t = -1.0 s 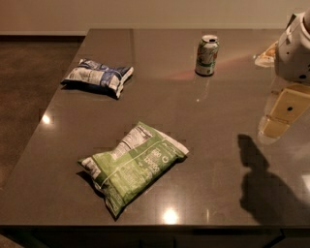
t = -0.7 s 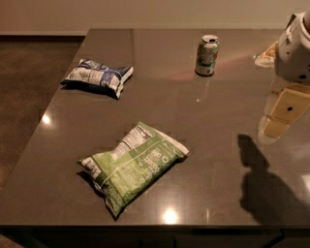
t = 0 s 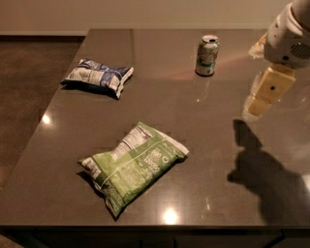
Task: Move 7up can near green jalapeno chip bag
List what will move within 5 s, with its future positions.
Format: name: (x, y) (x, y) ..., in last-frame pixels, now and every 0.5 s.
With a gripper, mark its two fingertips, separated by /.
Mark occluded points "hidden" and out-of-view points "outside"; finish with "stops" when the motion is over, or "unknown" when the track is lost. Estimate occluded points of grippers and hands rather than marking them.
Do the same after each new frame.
7up soda can: (207, 55) (207, 55) (207, 55) (207, 55) (207, 55) (207, 55) (206, 56) (204, 57) (203, 54) (202, 51) (201, 50)
robot gripper: (248, 118)/(250, 52) (238, 95)/(256, 43) (226, 77)/(251, 39) (215, 66)/(241, 37) (207, 62)/(232, 37) (199, 58)/(223, 37) (195, 55)/(214, 40) (193, 53)/(205, 44) (192, 49)/(201, 43) (191, 46)/(200, 40) (190, 46)/(199, 40)

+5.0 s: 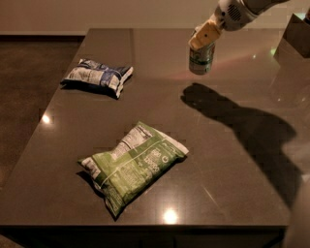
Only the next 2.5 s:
7up soda can: (201, 50) (194, 60) (183, 87) (175, 108) (173, 109) (171, 110)
robot gripper: (190, 46)/(199, 40) (182, 57)/(190, 49) (171, 85)/(179, 75) (162, 107)/(171, 96) (160, 109)/(168, 98) (158, 111)/(167, 99)

